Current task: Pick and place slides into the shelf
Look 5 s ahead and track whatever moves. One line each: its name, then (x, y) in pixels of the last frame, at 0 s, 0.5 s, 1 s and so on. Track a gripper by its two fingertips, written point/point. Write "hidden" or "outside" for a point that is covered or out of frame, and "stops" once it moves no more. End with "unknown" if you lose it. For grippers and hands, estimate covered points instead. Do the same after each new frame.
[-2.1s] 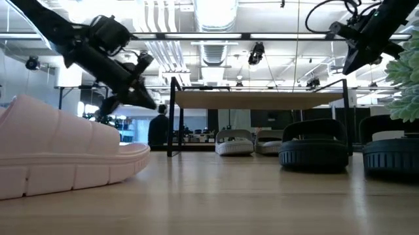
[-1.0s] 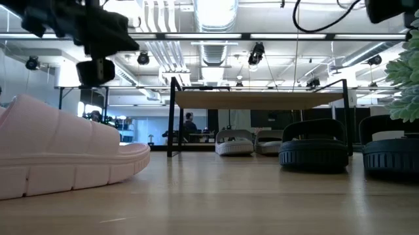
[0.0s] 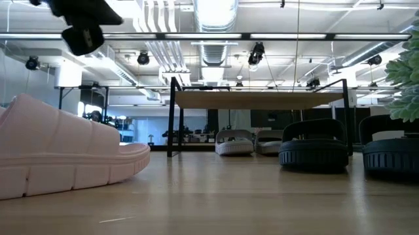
black slide sandal: (399, 146) (399, 146) (399, 146) (399, 146) (399, 146) (399, 146) (399, 146) (395, 145) (388, 127) (355, 91) (322, 56)
robot's left gripper: (122, 18)/(122, 18) (102, 24)/(102, 24) (93, 48)/(93, 48) (95, 71)/(95, 71) (98, 52)/(98, 52) (98, 36)/(98, 36) (105, 31)/(105, 31) (107, 32)/(107, 32) (107, 33)/(107, 33) (109, 35)/(109, 35) (110, 35)/(110, 35)
robot's right gripper: outside outside outside (408, 57)/(412, 56) (381, 80)/(394, 75) (408, 99)/(417, 91) (398, 125)/(403, 113) (397, 133)/(400, 122) (399, 124)/(400, 122) (341, 58)/(341, 58) outside

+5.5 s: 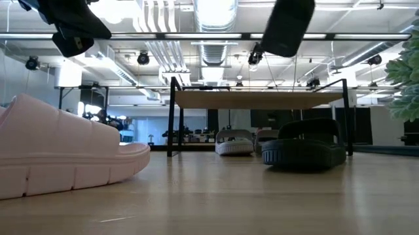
black slide sandal: (289, 21) (292, 44) (295, 68) (304, 73) (311, 81) (309, 84) (309, 85) (310, 85) (314, 85) stops
robot's left gripper: (110, 33)/(110, 33) (122, 40)/(122, 40) stops
robot's right gripper: (284, 26)/(284, 26) (282, 46)/(282, 46) (283, 69)/(283, 69) (291, 74)/(291, 74) (296, 83)/(296, 83) (295, 86)/(295, 86) (296, 84)/(296, 83) (300, 88)/(299, 86) (305, 89)/(304, 85) (309, 79)/(308, 76) (311, 63)/(311, 62)

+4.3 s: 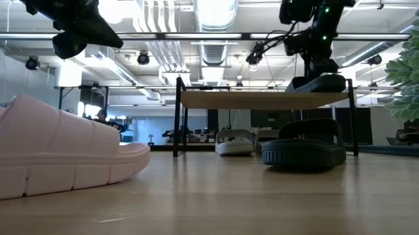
black slide sandal: (304, 144) (304, 144) (304, 144) (304, 144) (304, 144) (304, 144) (304, 144) (304, 144) (307, 142) (305, 114) (295, 47)
robot's left gripper: (122, 43)/(122, 43) (122, 43)/(122, 43) (122, 43)/(122, 43) (121, 48)/(121, 48) (122, 56)/(122, 56) (121, 64)/(121, 64) stops
robot's right gripper: (307, 85)/(306, 81) (314, 72)/(313, 69) (317, 55)/(317, 57) (354, 53)/(354, 55) (360, 87)/(361, 84) (339, 99)/(342, 93) (309, 107)/(312, 99) (308, 130)/(311, 119) (312, 142)/(315, 131) (307, 126)/(307, 126) (302, 44)/(302, 44)

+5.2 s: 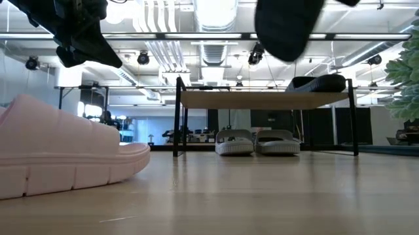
black slide sandal: (316, 85) (316, 85) (316, 85) (316, 85) (316, 85) (316, 85) (318, 85) (329, 84) stops
black slide sandal: (289, 14) (264, 1) (266, 26) (267, 50) (269, 75) (275, 79) (281, 83) (292, 84) stops
wooden shelf with black metal frame: (266, 114) (266, 114) (266, 114) (266, 114) (266, 114) (266, 114) (267, 114) (276, 114) stops
robot's right gripper: (296, 14)/(296, 15) outside (267, 39)/(267, 39) (263, 66)/(263, 66) (261, 81)/(261, 81) (270, 91)/(270, 91) (276, 91)/(276, 88) (288, 85)/(287, 82) (289, 64)/(292, 64) (266, 37)/(269, 43) (262, 73)/(263, 74)

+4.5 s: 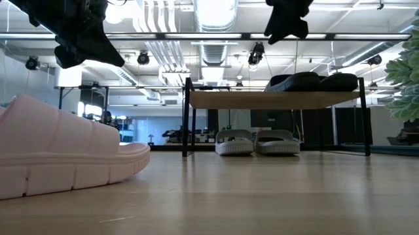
robot's left gripper: (124, 62)/(124, 62) (123, 62)/(123, 62) (123, 63)/(123, 63) (123, 63)/(123, 63) (114, 62)/(114, 62) (92, 18)/(92, 18) outside outside outside outside (14, 119)/outside
robot's right gripper: (266, 37)/(269, 43) (262, 73)/(263, 74) (271, 82)/(271, 82) (265, 76)/(265, 76) (246, 26)/(246, 26) (249, 16)/(249, 16) (250, 13)/(250, 13) (249, 15)/(249, 15) (249, 15)/(249, 15) (249, 15)/(249, 15) (252, 18)/(252, 18)

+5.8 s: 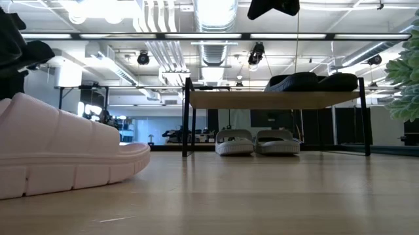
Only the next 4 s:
pink slide sandal: (16, 137) (21, 106) (38, 60) (82, 38) (132, 26) (194, 42) (225, 70) (213, 78) (210, 80)
robot's left gripper: (31, 137)/(28, 139) (27, 107)/(27, 107) (48, 67)/(48, 67) (102, 32)/(102, 32) (148, 35)/(148, 35) (190, 49)/(190, 49) (217, 74)/(217, 74) (202, 82)/(202, 82) (201, 81)/(201, 81)
robot's right gripper: (251, 18)/(251, 18) outside outside outside outside outside outside outside outside

